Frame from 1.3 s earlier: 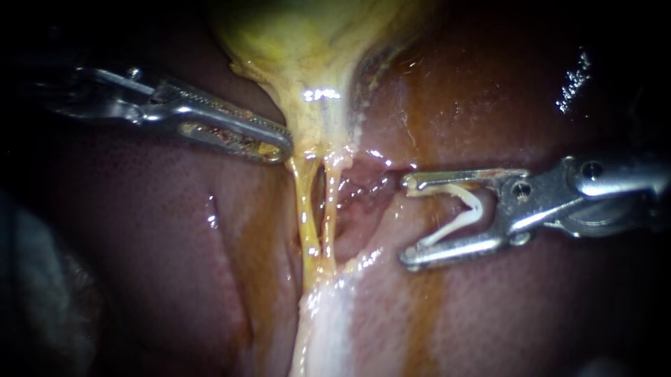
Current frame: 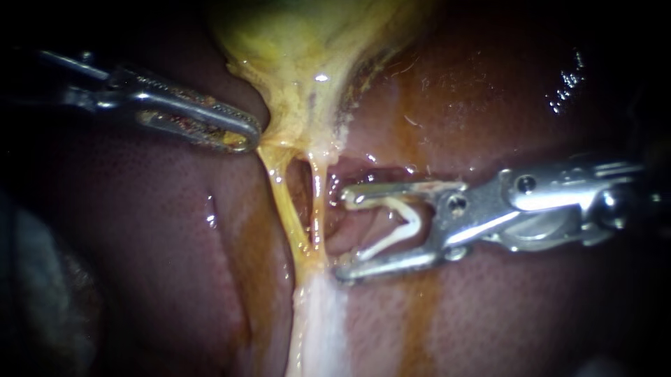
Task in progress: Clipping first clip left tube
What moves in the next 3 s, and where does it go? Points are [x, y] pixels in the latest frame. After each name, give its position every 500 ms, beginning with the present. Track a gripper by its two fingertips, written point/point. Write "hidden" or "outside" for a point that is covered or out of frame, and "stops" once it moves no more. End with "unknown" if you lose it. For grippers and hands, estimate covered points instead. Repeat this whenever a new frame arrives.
white surgical clip: [390, 226] [345, 238] [324, 240] [308, 256] [293, 273] [287, 281] [284, 288]
yellow duct tube: [287, 208] [286, 207] [286, 206] [283, 210] [280, 214] [277, 217] [275, 221]
right gripper: [343, 196]/[335, 272] [306, 210]/[296, 280] [292, 214]/[280, 282] [272, 231]/[264, 299] [251, 249]/[248, 316] [243, 258]/[240, 325] [238, 266]/[235, 331]

